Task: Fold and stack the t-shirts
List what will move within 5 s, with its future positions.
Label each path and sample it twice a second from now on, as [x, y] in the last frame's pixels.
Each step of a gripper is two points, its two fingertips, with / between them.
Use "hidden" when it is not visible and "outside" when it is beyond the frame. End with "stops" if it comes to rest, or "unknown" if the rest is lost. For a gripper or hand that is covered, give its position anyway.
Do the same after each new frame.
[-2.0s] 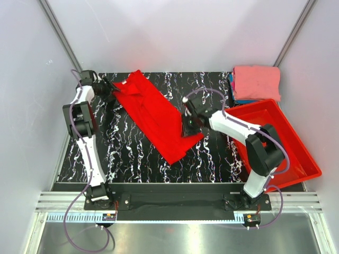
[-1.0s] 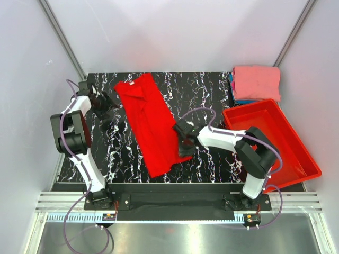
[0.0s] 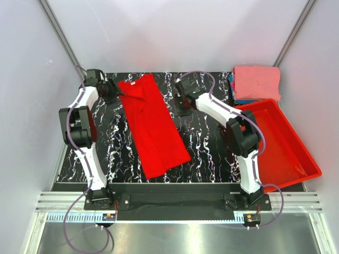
robot's left gripper: [118, 101]/[125, 95] [118, 107]/[126, 102] [121, 105]/[125, 102] [128, 92]/[128, 92] [116, 102]/[121, 95] [120, 140]/[127, 132] [126, 163]/[134, 155] [131, 168]/[137, 163] [134, 172]/[141, 167] [129, 177]/[137, 173] [133, 176]/[137, 174]
robot's right gripper: [176, 116]/[181, 116] [187, 145]/[192, 144] [185, 152]/[189, 151] [185, 157]/[189, 157] [179, 153]/[183, 154] [176, 154]/[179, 155] [181, 159]/[181, 159] [181, 161]/[181, 161] [180, 163]/[180, 163] [183, 166]/[183, 166] [183, 167]/[183, 167]

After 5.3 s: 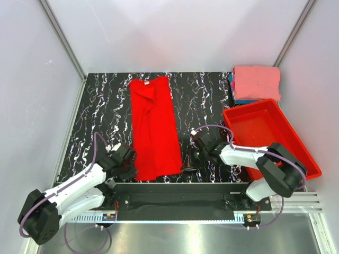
red t-shirt: [155, 130] [154, 122] [154, 115] [154, 110] stops
robot's left gripper: [136, 175]/[136, 175] [139, 168]/[139, 168] [133, 136]/[133, 136] [134, 109]/[134, 109] [133, 108]/[133, 108] [128, 107]/[131, 104] [122, 121]/[132, 114] [132, 135]/[141, 129] [133, 133]/[142, 128] [134, 133]/[143, 128] [134, 136]/[144, 131]
robot's right gripper: [182, 170]/[182, 170] [180, 162]/[180, 162] [175, 131]/[175, 131] [173, 108]/[173, 108] [172, 104]/[172, 104] [171, 100]/[171, 100] [176, 108]/[181, 109] [178, 117]/[183, 117] [175, 120]/[180, 121] [173, 126]/[178, 126] [175, 128]/[178, 128]

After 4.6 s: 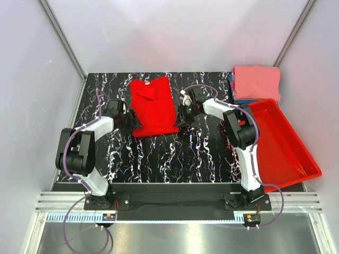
red t-shirt: [153, 107] [154, 108] [154, 108] [155, 112] [156, 117] [157, 122] [157, 124] [158, 126] [162, 132] stops
robot's left gripper: [135, 133]/[144, 128] [134, 136]/[143, 131] [139, 132]/[139, 132] [138, 139]/[138, 139] [136, 145]/[139, 144] [131, 155]/[141, 150] [137, 154]/[143, 150] [140, 154]/[140, 154] [136, 163]/[144, 158] [137, 160]/[144, 157] [140, 157]/[143, 156]
robot's right gripper: [174, 127]/[177, 127] [175, 127]/[178, 127] [176, 127]/[176, 127] [179, 132]/[179, 132] [180, 139]/[180, 139] [179, 146]/[183, 146] [180, 149]/[184, 150] [182, 153]/[182, 153] [185, 163]/[188, 163] [183, 160]/[188, 160] [183, 158]/[185, 158]

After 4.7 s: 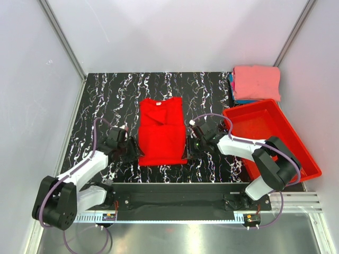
red t-shirt: [162, 132] [162, 132] [163, 133] [163, 135] [163, 136] [163, 136] [163, 136] [164, 137] [164, 138] [166, 139] [167, 135]
robot's left gripper: [138, 158]/[144, 155] [142, 156]/[142, 156] [142, 158]/[142, 158] [141, 163]/[141, 163] [136, 168]/[145, 163] [142, 167]/[145, 165] [140, 167]/[146, 164] [139, 170]/[147, 166] [141, 172]/[148, 168] [143, 171]/[143, 171] [147, 161]/[147, 161]
robot's right gripper: [182, 159]/[186, 159] [184, 157]/[184, 157] [188, 162]/[188, 162] [188, 163]/[188, 163] [187, 164]/[192, 164] [186, 165]/[189, 165] [188, 166]/[188, 166] [188, 167]/[188, 167] [189, 168]/[189, 168] [191, 168]/[191, 168] [193, 162]/[193, 162]

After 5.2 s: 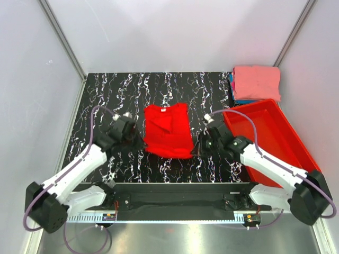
red t-shirt: [168, 131] [168, 123] [169, 116] [169, 111] [169, 111] [169, 111] [169, 111] [169, 111] [169, 116] [168, 128] [167, 133]
robot's left gripper: [147, 146]/[147, 146] [146, 110]/[146, 110] [153, 92]/[153, 92] [151, 86]/[157, 80] [152, 88]/[161, 85] [139, 106]/[149, 104] [141, 118]/[151, 116] [144, 119]/[152, 117] [149, 124]/[149, 124] [144, 146]/[146, 145] [140, 120]/[150, 119]
robot's right gripper: [191, 153]/[191, 153] [190, 117]/[190, 117] [190, 103]/[190, 103] [192, 98]/[200, 100] [191, 102]/[199, 104] [188, 111]/[197, 112] [187, 120]/[194, 122] [183, 124]/[190, 125] [187, 130]/[187, 131] [189, 142]/[190, 142] [186, 132]/[193, 133]

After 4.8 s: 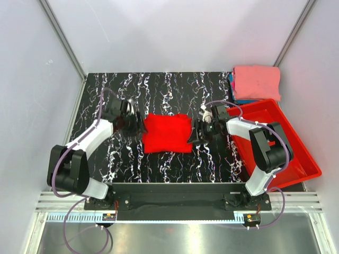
red t-shirt: [167, 133] [167, 133] [167, 133] [167, 133] [167, 133] [167, 130] [164, 124] [161, 122] [159, 120] stops
robot's left gripper: [137, 135]/[148, 132] [147, 126]/[156, 126] [150, 115]/[158, 116] [149, 114]/[155, 115] [150, 117]/[154, 117] [152, 112]/[152, 112] [148, 108]/[148, 108] [138, 107]/[138, 107] [137, 110]/[138, 109] [130, 104]/[136, 101] [137, 111]/[143, 109]
robot's right gripper: [188, 143]/[195, 143] [187, 123]/[194, 123] [187, 125]/[193, 125] [189, 124]/[190, 124] [188, 122]/[190, 122] [189, 120]/[189, 120] [187, 115]/[187, 115] [177, 106]/[177, 106] [172, 101]/[172, 101] [175, 103]/[180, 104] [177, 110]/[182, 110]

